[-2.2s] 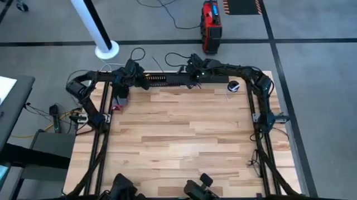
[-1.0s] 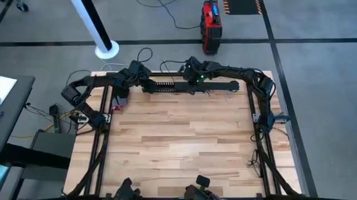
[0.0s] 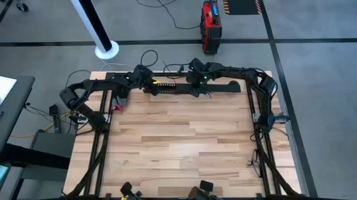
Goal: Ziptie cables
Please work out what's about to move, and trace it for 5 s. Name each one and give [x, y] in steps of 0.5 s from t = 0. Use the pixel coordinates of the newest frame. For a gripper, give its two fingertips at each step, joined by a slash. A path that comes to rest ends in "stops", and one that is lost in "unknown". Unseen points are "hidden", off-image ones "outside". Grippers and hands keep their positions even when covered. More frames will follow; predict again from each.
left gripper: [156, 87]/[159, 83] [151, 88]/[153, 83] [147, 91]/[148, 86] [148, 94]/[148, 90] [149, 94]/[150, 91] [150, 93]/[151, 90] [151, 92]/[152, 89] [152, 91]/[153, 88] [152, 90]/[153, 87] stops
right gripper: [193, 92]/[193, 85] [194, 92]/[194, 86] [194, 93]/[194, 86] [194, 93]/[194, 86] [194, 92]/[194, 86] [195, 92]/[195, 85] [195, 91]/[195, 85] [191, 89]/[190, 83] [186, 85]/[184, 82] [182, 84]/[179, 80] [182, 82]/[178, 78]

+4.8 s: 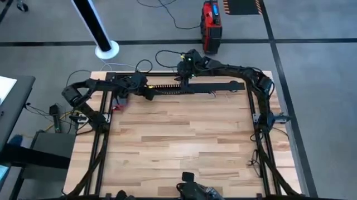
black slotted cable duct: [196, 88] [200, 88] [202, 86] stops
left gripper: [153, 90]/[155, 87] [157, 92]/[158, 89] [158, 92]/[160, 89] [167, 88]/[169, 83] [173, 86]/[175, 81] [174, 89]/[177, 85] [176, 92]/[178, 88] [174, 96]/[177, 92] [173, 97]/[176, 94] stops
right gripper: [181, 84]/[178, 80] [182, 78]/[178, 74] [184, 77]/[178, 73] [184, 77]/[178, 73] [185, 77]/[179, 73] [186, 76]/[180, 72] stops

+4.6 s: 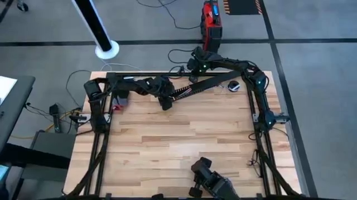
black slotted cable duct: [204, 86] [202, 87] [200, 88] [200, 88] [199, 89] [198, 90] [195, 90] [193, 90] stops
left gripper: [172, 97]/[175, 94] [170, 98]/[173, 95] [169, 99]/[171, 96] [168, 99]/[170, 96] [168, 99]/[170, 96] [167, 99]/[169, 96] [165, 98]/[168, 94] [158, 97]/[160, 93] [153, 99]/[154, 95] [155, 103]/[155, 98] [155, 101]/[155, 97]
right gripper: [189, 78]/[182, 73] [187, 78]/[181, 74] [186, 79]/[180, 74] [186, 79]/[181, 74] [190, 84]/[186, 79] [192, 90]/[189, 85] [190, 94]/[188, 87] [190, 94]/[187, 87] [191, 94]/[188, 87] stops

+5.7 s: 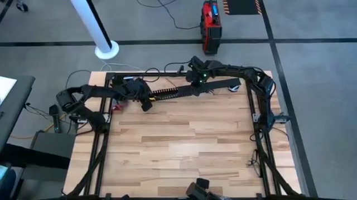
left gripper: [156, 99]/[155, 96] [156, 99]/[155, 95] [157, 98]/[156, 94] [159, 95]/[158, 92] [160, 93]/[160, 90] [158, 93]/[158, 90] [162, 97]/[162, 94] [164, 98]/[163, 94] [163, 98]/[163, 94] [161, 97]/[161, 94] [159, 97]/[159, 93]

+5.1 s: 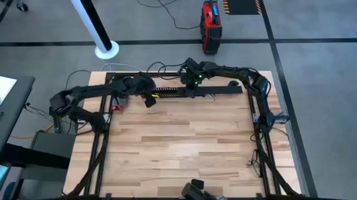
black slotted cable duct: [194, 92] [194, 92] [194, 92] [195, 92] [196, 91] [196, 90] [194, 91] [192, 92] [192, 92] [190, 88] [186, 81]
left gripper: [159, 97]/[159, 93] [151, 98]/[150, 94] [150, 97]/[149, 93] [151, 96]/[150, 93] [152, 96]/[151, 93] [152, 97]/[151, 93] [150, 95]/[149, 92] [161, 98]/[160, 94] [173, 100]/[171, 94] [174, 96]/[172, 90] [172, 90]/[170, 85]
right gripper: [190, 95]/[189, 88] [190, 95]/[189, 88] [190, 95]/[190, 88] [191, 95]/[191, 88] [192, 94]/[192, 88] [192, 94]/[192, 87] [191, 94]/[190, 88] [189, 95]/[189, 88] [189, 95]/[189, 88] [188, 93]/[187, 86] [186, 89]/[185, 82]

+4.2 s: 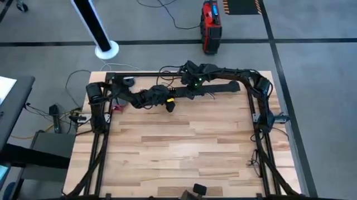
black slotted cable duct: [192, 92] [188, 85] [186, 80] [185, 81] [184, 81] [184, 82] [185, 85] [186, 87] [187, 87] [188, 85] [190, 85]
left gripper: [175, 99]/[173, 93] [173, 93]/[171, 88] [172, 89]/[169, 84] [171, 88]/[169, 84] [171, 88]/[169, 84] [166, 91]/[163, 87] [153, 99]/[150, 94] [145, 100]/[143, 96] [147, 95]/[145, 91] [149, 93]/[146, 90] [150, 93]/[147, 89]
right gripper: [189, 95]/[189, 88] [187, 91]/[186, 85] [186, 88]/[184, 81] [185, 87]/[184, 80] [185, 86]/[183, 79] [185, 86]/[183, 79] [187, 88]/[185, 81] stops

